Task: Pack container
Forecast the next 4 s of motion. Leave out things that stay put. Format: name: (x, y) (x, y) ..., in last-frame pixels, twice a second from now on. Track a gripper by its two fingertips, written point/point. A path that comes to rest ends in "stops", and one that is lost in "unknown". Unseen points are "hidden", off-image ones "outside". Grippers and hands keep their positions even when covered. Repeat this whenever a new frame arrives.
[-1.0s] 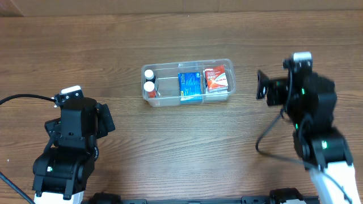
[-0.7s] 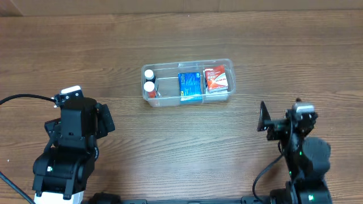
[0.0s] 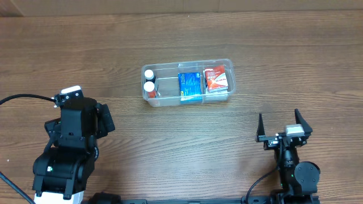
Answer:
robot's left gripper: (63, 121)/(98, 110) (63, 121)/(98, 110) (63, 121)/(98, 110) (65, 110)/(100, 100) (82, 110)/(116, 111) (89, 120)/(121, 121) stops

